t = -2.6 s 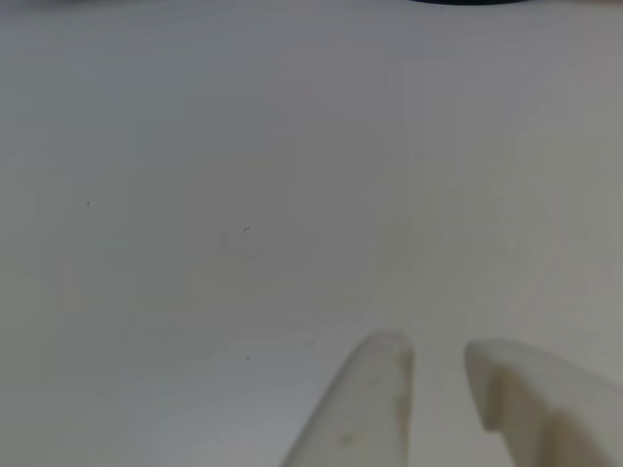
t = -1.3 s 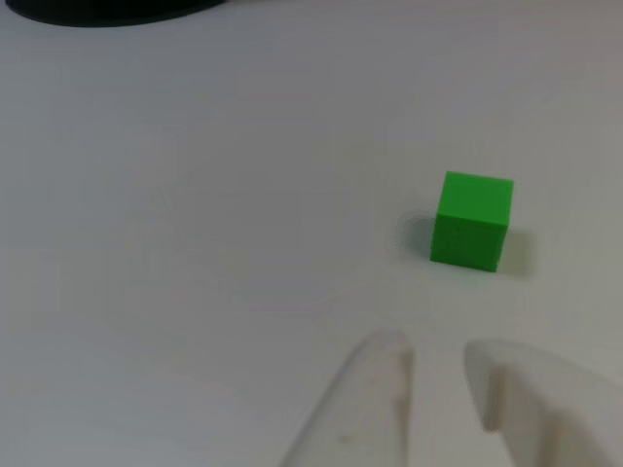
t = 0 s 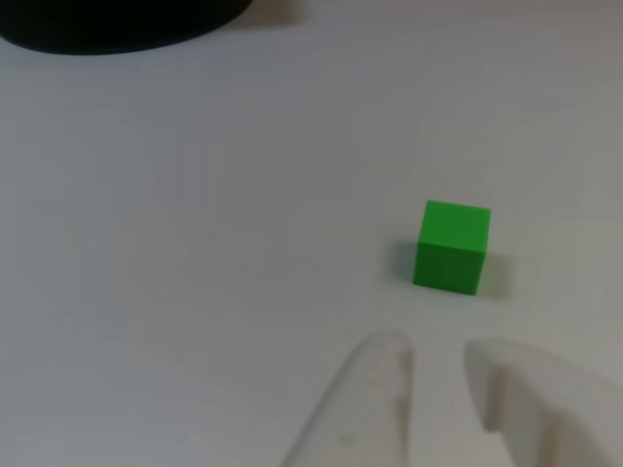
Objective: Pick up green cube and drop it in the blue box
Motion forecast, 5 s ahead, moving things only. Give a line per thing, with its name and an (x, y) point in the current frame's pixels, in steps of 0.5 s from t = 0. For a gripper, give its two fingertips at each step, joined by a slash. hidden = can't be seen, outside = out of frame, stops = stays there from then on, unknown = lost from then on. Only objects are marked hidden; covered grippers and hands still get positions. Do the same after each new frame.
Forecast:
green cube: (452, 247) (455, 299) (458, 351) (400, 311) (368, 311) (401, 281) (451, 244) (510, 235) (580, 216) (603, 352) (613, 407)
white robot gripper: (395, 337)/(473, 346) (395, 337)/(473, 346) (395, 337)/(473, 346) (395, 337)/(473, 346) (395, 337)/(598, 340) (395, 337)/(621, 341) stops

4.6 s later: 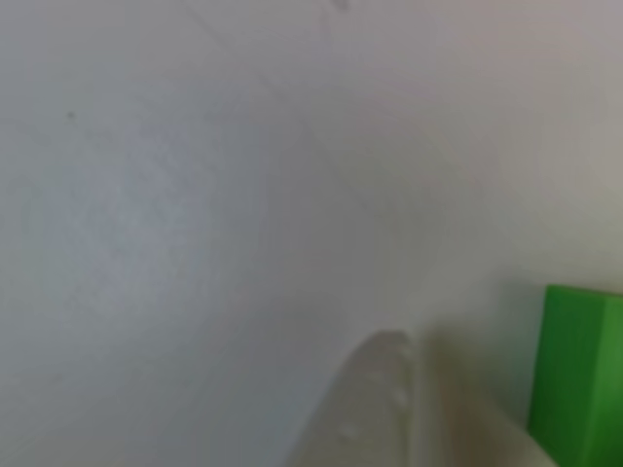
green cube: (605, 387) (613, 409) (588, 412) (554, 409) (519, 406) (512, 405) stops
white robot gripper: (395, 337)/(621, 345) (395, 337)/(621, 345) (395, 337)/(621, 341) (395, 337)/(614, 338) (395, 337)/(604, 337) stops

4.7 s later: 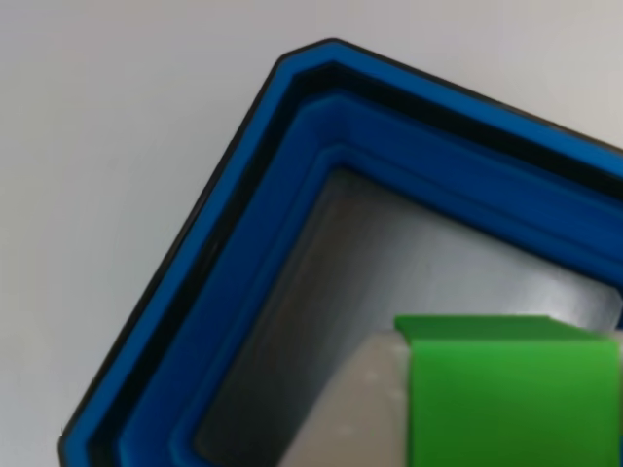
green cube: (512, 405) (512, 405) (512, 405) (388, 341) (376, 259) (361, 143) (401, 81) hidden hidden hidden hidden

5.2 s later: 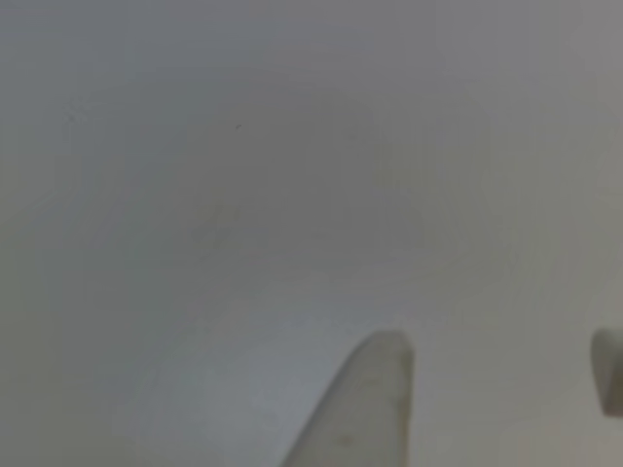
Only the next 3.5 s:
white robot gripper: (395, 337)/(601, 336) (395, 337)/(471, 346) stops

